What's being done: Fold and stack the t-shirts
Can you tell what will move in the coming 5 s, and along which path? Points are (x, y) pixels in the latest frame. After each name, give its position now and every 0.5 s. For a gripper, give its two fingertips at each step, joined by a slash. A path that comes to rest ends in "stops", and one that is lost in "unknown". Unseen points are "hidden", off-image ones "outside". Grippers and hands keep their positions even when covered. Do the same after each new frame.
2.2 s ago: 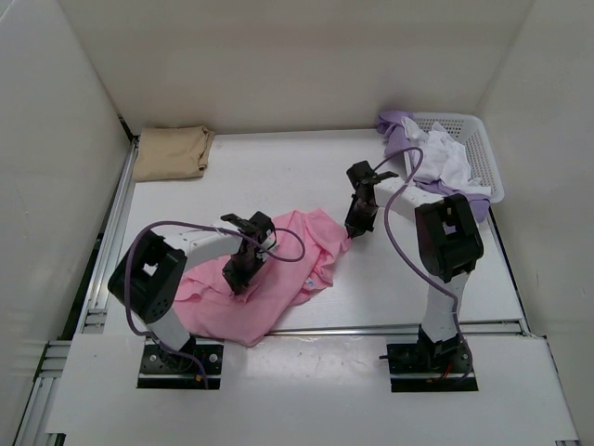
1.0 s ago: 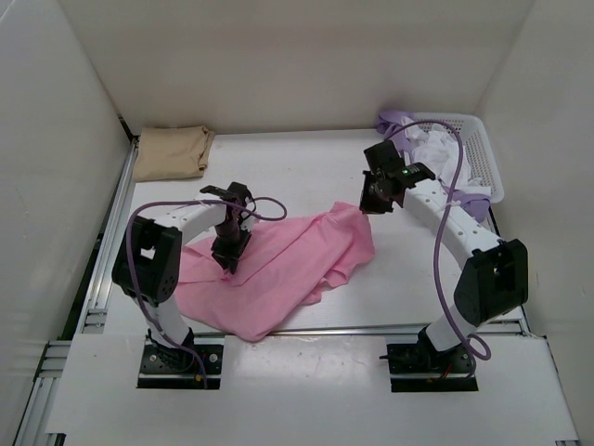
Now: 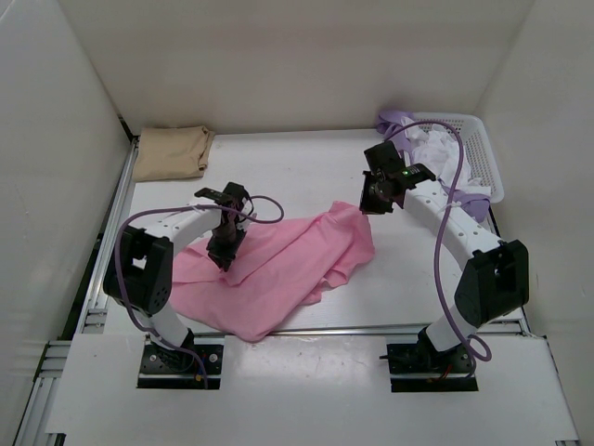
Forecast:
pink t-shirt: (268, 272) (283, 235) (298, 198) (304, 186) (301, 187) (296, 193) (295, 193) (295, 193) (295, 192) (293, 212) (293, 216)
robot's left gripper: (224, 268)/(227, 269) (215, 239)/(215, 239) (176, 160)/(176, 160) (172, 150)/(172, 150) (207, 136)/(208, 136) (186, 138)/(213, 138) (167, 218)/(191, 216) (182, 230)/(204, 226) (197, 231)/(197, 231) (175, 229)/(175, 229) (177, 240)/(180, 239)
robot's right gripper: (365, 211)/(365, 211) (375, 200)/(375, 200) (446, 122)/(446, 122) (450, 124)/(450, 124) (400, 114)/(400, 114) (379, 116)/(399, 127) (360, 221)/(383, 228) (357, 244)/(376, 250) (368, 234)/(368, 234) (377, 228)/(377, 228) (358, 200)/(375, 206)

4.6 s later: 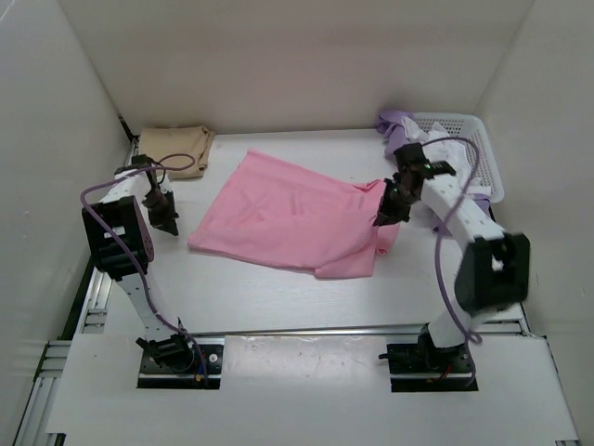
pink t-shirt: (292, 218) (293, 216) (293, 216) (294, 216) (295, 219) (299, 227) (299, 228) (297, 223) (301, 184) (301, 163) (292, 242)
robot's left gripper: (177, 233)/(177, 233) (174, 240)/(182, 237) (179, 246)/(198, 240) (195, 247)/(195, 247) (193, 245)/(193, 245) (193, 254)/(193, 254) (192, 255)/(192, 255) (191, 255)/(191, 255) (179, 119)/(179, 119) (178, 176)/(178, 176) (183, 287)/(183, 287)
robot's right gripper: (376, 224)/(376, 224) (363, 212)/(383, 219) (371, 250)/(391, 258) (363, 256)/(370, 258) (373, 255)/(373, 255) (366, 276)/(387, 283) (356, 300)/(373, 307) (363, 281)/(363, 281) (384, 108)/(384, 108) (394, 196)/(394, 196) (386, 306)/(386, 306)

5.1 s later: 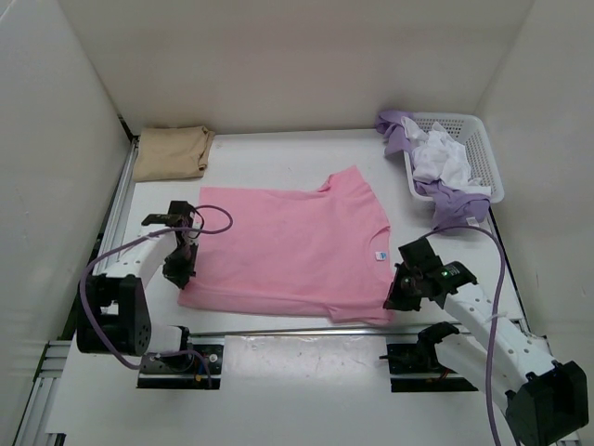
pink t-shirt: (291, 251) (290, 242) (288, 234) (285, 226) (282, 220) (280, 220) (281, 223) (284, 230) (287, 247) (288, 256) (288, 256)
robot's left gripper: (182, 286)/(182, 286) (185, 258)/(185, 258) (183, 259)/(183, 259) (182, 251)/(182, 251) (179, 246)/(179, 246) (146, 232)/(173, 226) (162, 270)/(187, 264) (180, 265)/(180, 265) (170, 296)/(184, 292) (163, 233)/(186, 230) (177, 200)/(198, 197)
robot's right gripper: (386, 305)/(386, 305) (377, 269)/(377, 269) (376, 254)/(376, 254) (374, 234)/(374, 234) (368, 225)/(368, 225) (362, 217)/(383, 222) (365, 256)/(383, 262) (377, 265)/(377, 265) (389, 306)/(405, 315) (361, 202)/(380, 207) (348, 175)/(364, 181)

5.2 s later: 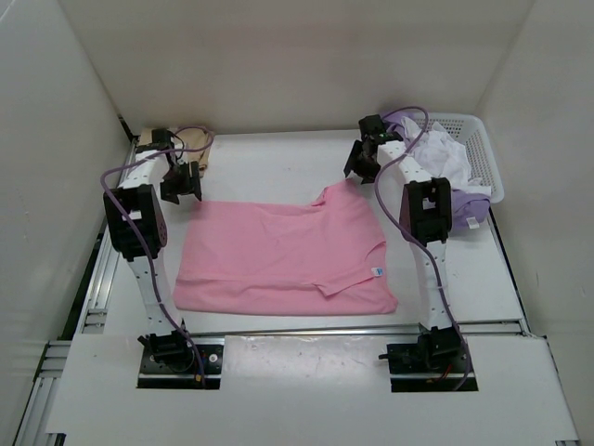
pink t-shirt: (288, 256) (288, 256) (287, 257) (281, 271) (281, 273) stops
robot's left gripper: (180, 203)/(201, 199) (190, 205)/(204, 202) (195, 215)/(195, 215) (180, 221)/(180, 221) (182, 251)/(182, 251) (178, 250)/(178, 250) (161, 267)/(171, 268) (253, 225)/(265, 234) (322, 260)/(330, 269) (325, 261)/(325, 261) (325, 252)/(325, 252)
robot's right gripper: (347, 178)/(361, 183) (350, 184)/(350, 184) (358, 196)/(358, 196) (370, 239)/(370, 239) (370, 254)/(370, 254) (370, 252)/(370, 252) (368, 258)/(368, 258) (367, 262)/(367, 262) (367, 260)/(367, 260) (367, 259)/(367, 259) (370, 251)/(370, 251)

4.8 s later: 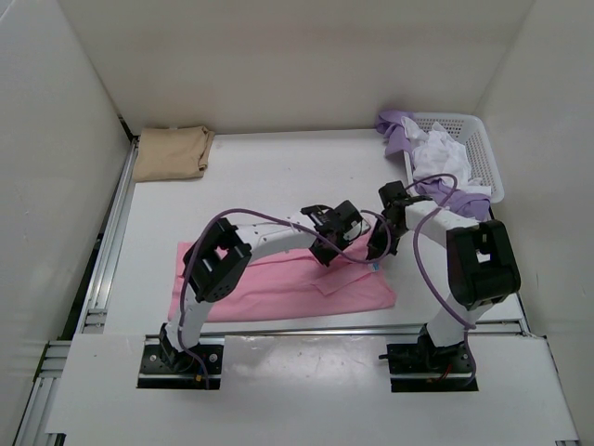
pink t-shirt: (283, 275) (283, 274) (283, 274) (283, 274) (283, 274) (283, 274) (283, 274) (283, 274) (283, 274) (279, 262) (291, 221)
robot's left gripper: (323, 261)/(323, 261) (321, 239)/(321, 239) (306, 230)/(317, 239) (314, 233)/(326, 243) (326, 250)/(336, 260) (312, 239)/(323, 248) (303, 235)/(319, 247) (216, 222)/(239, 228) (158, 246)/(182, 245) (148, 256)/(173, 251) (166, 262)/(191, 258)
robot's right gripper: (368, 257)/(368, 257) (368, 237)/(368, 237) (362, 229)/(373, 234) (371, 239)/(371, 239) (363, 244)/(363, 244) (365, 247)/(365, 247) (367, 229)/(377, 234) (380, 274)/(397, 283) (377, 292)/(393, 301) (375, 258)/(375, 258) (345, 160)/(356, 170)

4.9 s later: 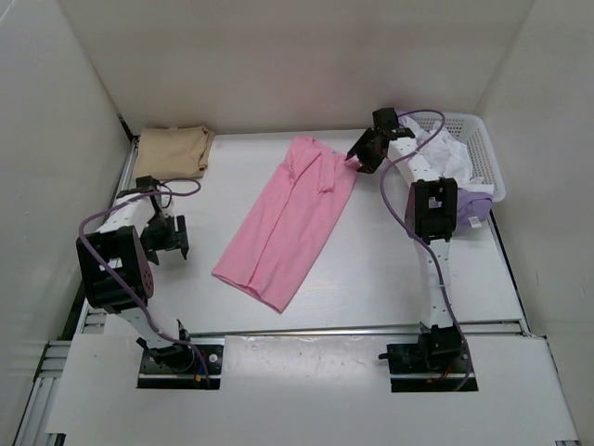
pink t-shirt: (291, 221) (290, 222) (290, 222) (290, 222) (293, 224) (308, 236) (308, 236) (309, 233) (316, 215) (316, 191) (316, 187)
robot's left gripper: (159, 263)/(185, 257) (182, 262)/(207, 259) (165, 253)/(193, 251) (141, 260)/(173, 254) (149, 255)/(181, 250) (228, 262)/(253, 278) (249, 288)/(269, 301) (260, 307)/(260, 307) (274, 268)/(274, 268) (276, 193)/(276, 193) (272, 182)/(286, 186)
robot's right gripper: (347, 161)/(357, 170) (345, 178)/(360, 187) (326, 263)/(341, 273) (291, 280)/(301, 289) (288, 295)/(288, 295) (331, 292)/(345, 302) (331, 311)/(347, 318) (335, 318)/(336, 319) (345, 261)/(345, 261) (353, 197)/(353, 197) (345, 193)/(357, 198)

